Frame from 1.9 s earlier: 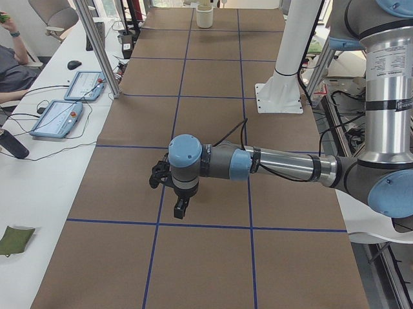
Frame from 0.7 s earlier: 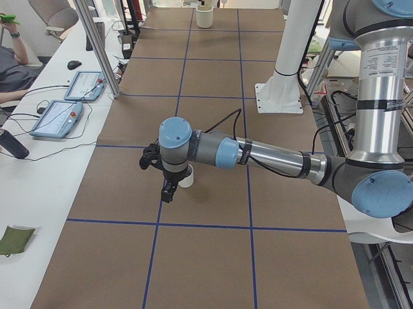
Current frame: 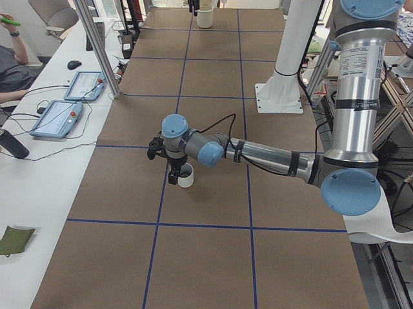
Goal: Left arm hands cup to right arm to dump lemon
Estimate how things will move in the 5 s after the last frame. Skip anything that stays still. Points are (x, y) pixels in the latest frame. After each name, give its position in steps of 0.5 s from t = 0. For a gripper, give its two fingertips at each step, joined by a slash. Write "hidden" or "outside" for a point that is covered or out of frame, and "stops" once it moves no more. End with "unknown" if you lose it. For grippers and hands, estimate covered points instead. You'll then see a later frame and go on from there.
white mug: (185, 176) (185, 176) (185, 176) (185, 176) (183, 170) (176, 145) (168, 119) (170, 93) (174, 80) (178, 67) (182, 66)
robot's left gripper: (175, 182)/(182, 164) (176, 183)/(180, 167) (179, 184)/(183, 171) (182, 183)/(184, 175) (184, 178)/(185, 178) (183, 161)/(183, 160) (172, 117)/(172, 116) (178, 83)/(177, 83) (181, 69)/(181, 69) (183, 67)/(183, 66) (187, 65)/(187, 65)
robot's right gripper: (196, 16)/(191, 12) (193, 28)/(189, 23) (193, 31)/(189, 26) (194, 32)/(189, 27) (192, 32)/(188, 26) (186, 33)/(181, 27) (178, 38)/(171, 31) (178, 54)/(170, 46) (185, 65)/(176, 56) (190, 69)/(181, 59) (191, 69)/(182, 59)

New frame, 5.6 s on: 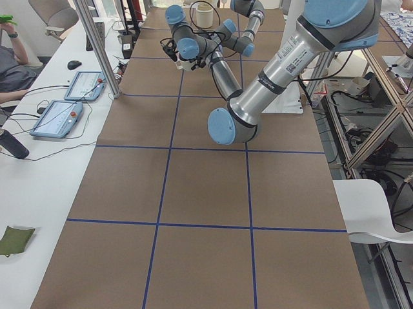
white mug: (187, 63) (188, 63) hidden hidden hidden (173, 39) (177, 26) (184, 15) (196, 8) (203, 4) (208, 2)
robot's left gripper: (191, 62)/(191, 62) (193, 61)/(193, 61) (194, 60)/(193, 59) (191, 62)/(184, 52) (183, 77)/(176, 62) (178, 110)/(178, 93) (168, 146)/(175, 129) (166, 162)/(175, 145) (168, 167)/(178, 150) stops
robot's right gripper: (191, 69)/(182, 59) (191, 69)/(182, 59) (190, 69)/(182, 60) (190, 69)/(182, 60) (187, 63)/(180, 54) (176, 51)/(170, 44) (176, 35)/(171, 28) (189, 25)/(184, 19) (201, 14)/(197, 12) (207, 5)/(205, 9) outside/(211, 7)

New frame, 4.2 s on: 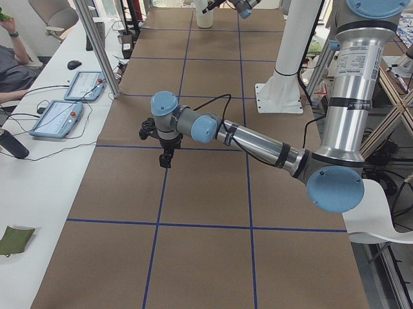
white mug: (201, 5) (205, 3) (209, 1) hidden hidden hidden hidden hidden hidden hidden hidden
robot's right gripper: (203, 12)/(201, 12) (209, 2)/(208, 7) outside/(211, 6) outside/(210, 3) outside outside outside outside outside outside outside

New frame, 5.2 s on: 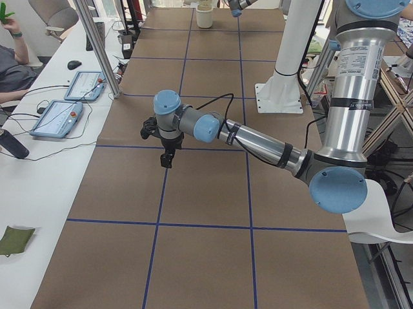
white mug: hidden (202, 3) (186, 14) (170, 25) (168, 37) (168, 50) (169, 61) (172, 65) stops
robot's left gripper: (169, 167)/(178, 150) (172, 166)/(181, 149) (173, 161)/(180, 144) (171, 135)/(174, 117) (173, 110)/(172, 93) (176, 87)/(172, 72) (176, 78)/(170, 63) (178, 74)/(172, 60) (181, 74)/(175, 61) (180, 73)/(176, 64) (179, 72)/(176, 65)
robot's right gripper: outside (201, 7)/(196, 7) (189, 22)/(183, 19) (173, 34)/(168, 29) (168, 53)/(163, 45) (168, 66)/(163, 56) (170, 71)/(165, 60) (174, 75)/(169, 64) stops

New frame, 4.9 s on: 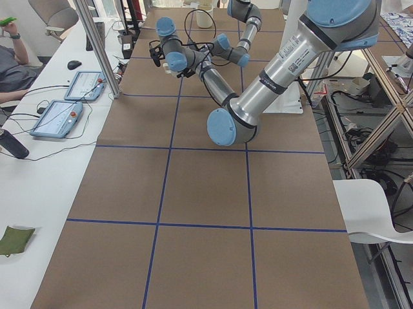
white mug: (175, 67) (175, 67) (175, 67) (175, 67) (175, 67) (175, 69) (174, 75) (175, 88) (180, 115) (186, 145) (189, 159)
robot's left gripper: (179, 72)/(176, 65) (179, 71)/(177, 66) (179, 71)/(178, 67) (179, 70)/(178, 69) (179, 70)/(178, 69) (179, 70)/(178, 70) (176, 76)/(176, 75) (177, 87)/(176, 86) (181, 110)/(181, 110) (185, 150)/(185, 149) (190, 172)/(190, 171)
robot's right gripper: (177, 76)/(172, 66) (177, 77)/(172, 66) (177, 76)/(172, 65) (182, 75)/(175, 62) (186, 71)/(180, 58) (193, 58)/(186, 46) (184, 50)/(178, 40) (174, 48)/(169, 38) (173, 36)/(168, 28) (176, 28)/(171, 21) (178, 20)/(171, 13)

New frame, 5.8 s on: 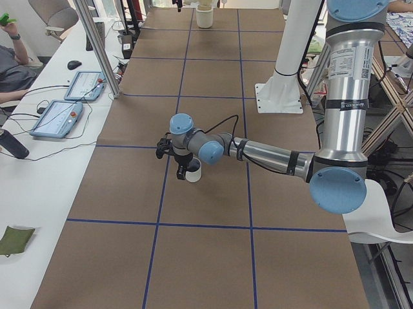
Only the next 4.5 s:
robot's left gripper: (184, 177)/(186, 168) (173, 197)/(182, 179) (180, 225)/(190, 203) (187, 229)/(196, 206) (187, 226)/(195, 203) (188, 226)/(196, 202) (190, 228)/(198, 204) stops
robot's right gripper: (180, 12)/(174, 5) (186, 9)/(183, 3) (198, 5)/(196, 0) (203, 6)/(201, 1) stops

